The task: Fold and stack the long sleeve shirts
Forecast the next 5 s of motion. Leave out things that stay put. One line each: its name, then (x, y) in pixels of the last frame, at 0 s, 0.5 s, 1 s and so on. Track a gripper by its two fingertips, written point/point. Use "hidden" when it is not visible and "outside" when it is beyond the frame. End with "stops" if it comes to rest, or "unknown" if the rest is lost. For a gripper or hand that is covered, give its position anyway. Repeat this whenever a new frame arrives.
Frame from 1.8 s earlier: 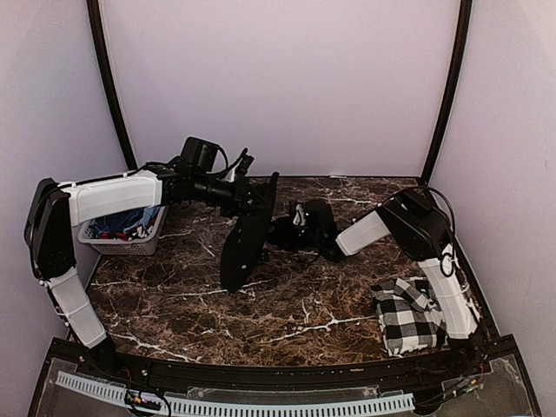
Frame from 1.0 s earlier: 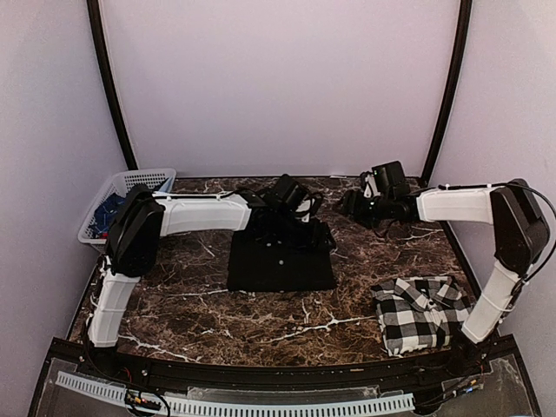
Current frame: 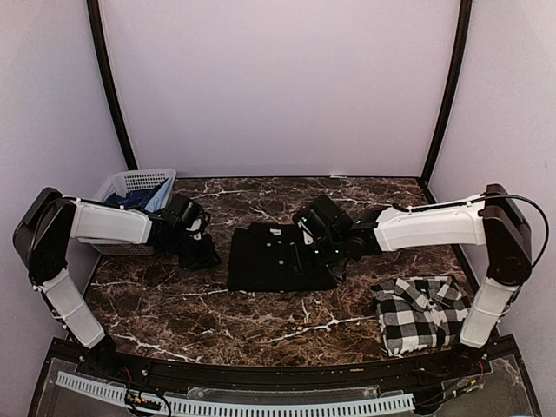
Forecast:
black button-up shirt: (281, 259) (281, 259) (281, 260) (281, 262) (281, 262) (281, 262) (281, 262) (274, 267) (266, 273) (261, 275) (258, 278)
robot's left gripper: (214, 265)/(220, 262) (226, 264)/(231, 261) (233, 264)/(234, 263) (232, 269)/(233, 269) (225, 294)/(227, 293) (227, 297)/(235, 295) (233, 295)/(237, 295) (225, 298)/(225, 298) (196, 307)/(206, 307) (214, 275)/(220, 274) (214, 307)/(218, 307)
robot's right gripper: (287, 265)/(306, 262) (300, 271)/(319, 268) (318, 278)/(336, 276) (317, 280)/(335, 279) (317, 279)/(335, 279) (317, 280)/(335, 279) (317, 280)/(335, 279) (315, 285)/(334, 283) (324, 285)/(345, 283) (332, 270)/(354, 270) (334, 274)/(355, 274)

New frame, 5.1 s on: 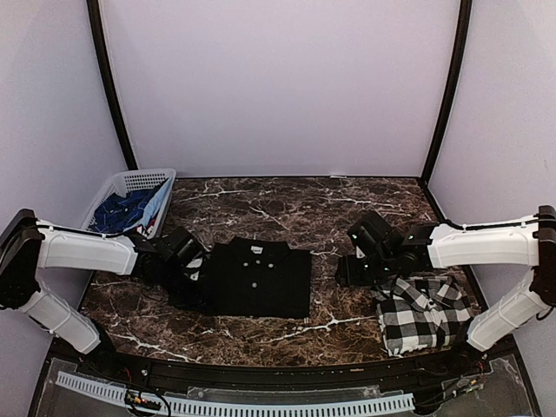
black button-up shirt: (256, 280) (256, 280) (256, 280) (256, 280) (256, 280) (256, 280) (256, 280) (256, 280) (256, 280) (256, 281) (242, 286)
black and white plaid shirt: (422, 314) (422, 314) (422, 314) (422, 314) (404, 299) (364, 266) (353, 254) stops
robot's left gripper: (209, 309)/(214, 309) (224, 273)/(230, 272) (244, 266)/(250, 265) (248, 263)/(254, 261) (240, 264)/(246, 262) (230, 266)/(235, 264) (222, 265)/(228, 263) (206, 259)/(220, 256) (202, 271)/(219, 267) (209, 289)/(213, 288) (193, 296)/(196, 295)
robot's right gripper: (336, 276)/(358, 276) (359, 281)/(382, 283) (371, 290)/(391, 290) (372, 289)/(381, 289) (363, 261)/(363, 261) (319, 221)/(319, 221) (303, 227)/(312, 226) (313, 179)/(346, 182) (325, 216)/(356, 219) (313, 252)/(344, 255) (293, 284)/(320, 284)

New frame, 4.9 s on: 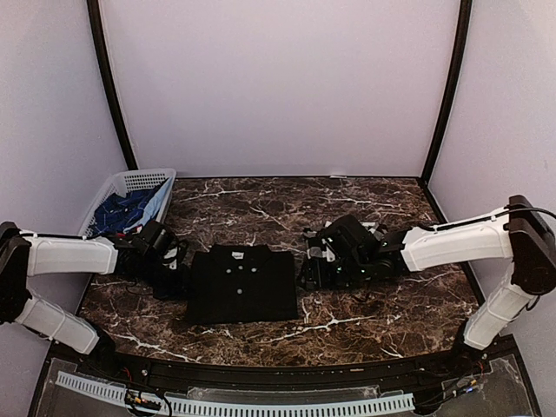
black button-up shirt: (242, 286) (242, 286) (241, 286) (241, 287) (245, 276) (271, 246) (339, 236) (355, 243) stops
robot's left gripper: (194, 295)/(196, 295) (182, 280)/(193, 277) (189, 288)/(199, 286) (197, 289)/(198, 289) (202, 266)/(202, 266) (230, 236)/(230, 235) (294, 228)/(295, 228) (313, 238)/(314, 237) (306, 253)/(315, 249) (285, 240)/(313, 231) (239, 210)/(268, 197)
robot's right gripper: (297, 282)/(325, 282) (279, 286)/(302, 287) (273, 284)/(292, 285) (282, 287)/(283, 287) (285, 272)/(286, 272) (309, 232)/(309, 232) (373, 223)/(374, 223) (391, 230)/(391, 231) (387, 233)/(407, 234) (365, 217)/(398, 219) (303, 245)/(336, 245)

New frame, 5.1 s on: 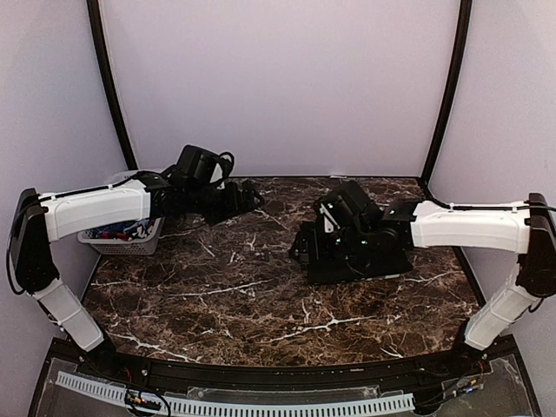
black button-up shirt: (355, 248) (355, 248) (356, 247) (360, 244) (381, 230) (389, 224) (390, 224) (390, 224) (394, 212) (397, 203) (398, 201)
black and white plaid shirt: (353, 254) (353, 254) (353, 253) (358, 250) (380, 235) (389, 230) (389, 229) (389, 229) (393, 218) (397, 208) (398, 206)
robot's left gripper: (234, 213)/(263, 201) (225, 215)/(254, 203) (224, 214)/(253, 203) (223, 216)/(252, 205) (221, 217)/(250, 205) (222, 217)/(251, 206) (224, 218)/(252, 207) (223, 216)/(251, 204) stops
robot's right gripper: (289, 255)/(323, 257) (270, 285)/(305, 288) (282, 273)/(315, 280) (289, 267)/(321, 275) (317, 246)/(346, 254) (329, 243)/(359, 250) (361, 268)/(392, 275) (381, 259)/(401, 263) (385, 237)/(402, 242) (391, 229)/(409, 233) (390, 230)/(409, 234)

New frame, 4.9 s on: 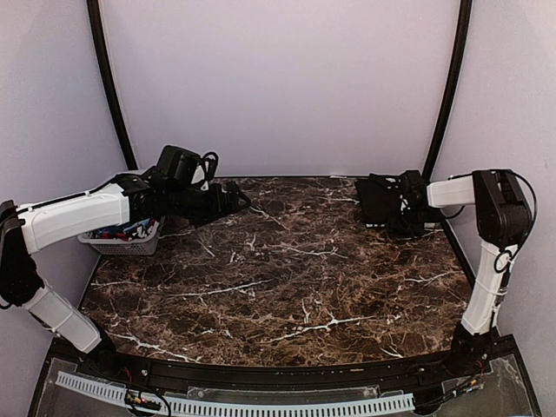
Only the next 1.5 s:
robot's right gripper: (390, 229)/(409, 233) (385, 236)/(410, 242) (354, 208)/(385, 214) (344, 192)/(375, 197)

